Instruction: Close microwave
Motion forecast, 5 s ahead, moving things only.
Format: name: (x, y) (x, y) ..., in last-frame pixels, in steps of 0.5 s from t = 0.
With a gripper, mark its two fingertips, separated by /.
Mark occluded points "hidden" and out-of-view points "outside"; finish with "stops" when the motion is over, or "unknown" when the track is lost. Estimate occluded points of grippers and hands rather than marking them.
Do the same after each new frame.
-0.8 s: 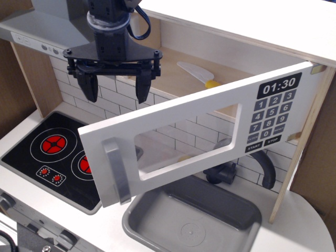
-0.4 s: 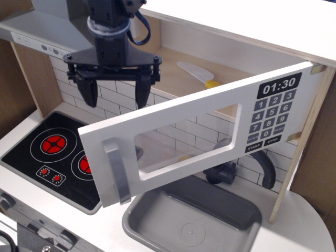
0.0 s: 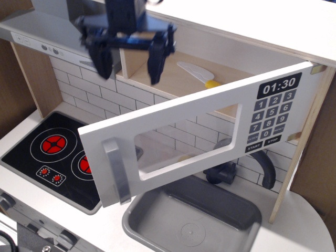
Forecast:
white microwave door: (205, 133) (205, 133) (205, 133) (203, 124) (200, 115) (200, 112) (200, 112) (201, 101) (203, 88) (204, 87) (205, 85)
black robot gripper: (106, 79)/(154, 85) (120, 75)/(167, 85) (140, 94)/(186, 104) (142, 86)/(190, 97) (145, 77)/(193, 90) (145, 92)/(195, 107) (143, 121)/(195, 138) (144, 119)/(192, 134) (143, 103)/(186, 112) (135, 105)/(180, 114) (133, 109)/(178, 118)

